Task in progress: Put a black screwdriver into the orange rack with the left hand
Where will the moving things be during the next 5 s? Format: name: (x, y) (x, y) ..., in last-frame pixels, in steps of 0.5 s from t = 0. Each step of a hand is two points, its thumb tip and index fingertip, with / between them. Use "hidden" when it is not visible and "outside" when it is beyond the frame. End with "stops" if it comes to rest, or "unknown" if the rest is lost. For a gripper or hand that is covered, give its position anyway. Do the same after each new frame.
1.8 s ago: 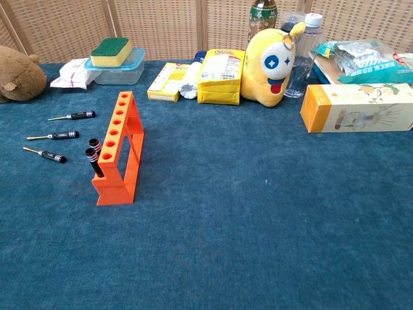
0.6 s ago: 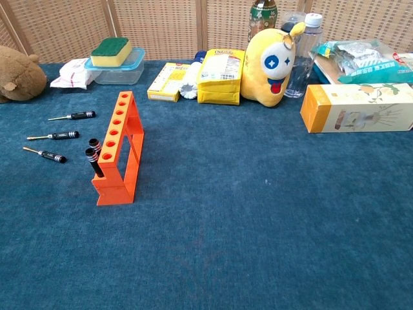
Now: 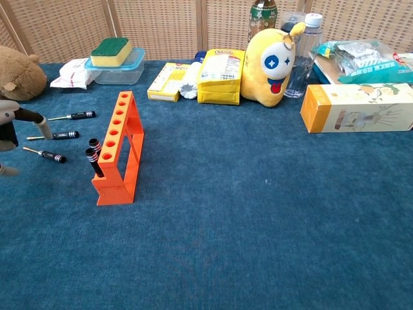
black screwdriver: (49, 156) (49, 156) (49, 156) (49, 156) (49, 156) (49, 156) (48, 156) (49, 157) (49, 157) (46, 153) (33, 142)
five-fingered robot hand: (18, 172)/(50, 138) (35, 163)/(59, 143) (38, 163)/(59, 146) (43, 164)/(62, 149) (46, 165)/(64, 152) (47, 165)/(64, 153) (49, 164)/(64, 155) (50, 166)/(63, 157) (52, 165)/(62, 159) (45, 160)/(56, 154) (24, 143)/(35, 136)

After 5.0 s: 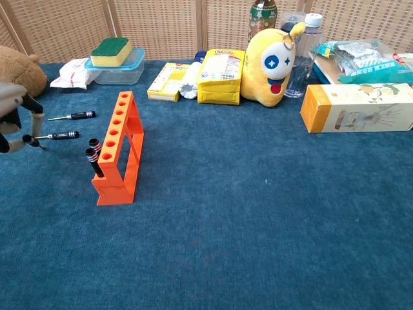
black screwdriver: (33, 142) (22, 126) (36, 112) (63, 108) (76, 125) (77, 126) (77, 127) (77, 129) (79, 131) (92, 141) (103, 145)
five-fingered robot hand: (24, 143)/(35, 136) (2, 119)/(12, 112) (16, 105)/(26, 97) (43, 100)/(52, 92) (59, 117)/(70, 108) (61, 119)/(71, 110) (61, 120)/(72, 112) (62, 122)/(72, 114) (63, 124)/(73, 116) (72, 127)/(83, 116) (77, 118)/(103, 92)

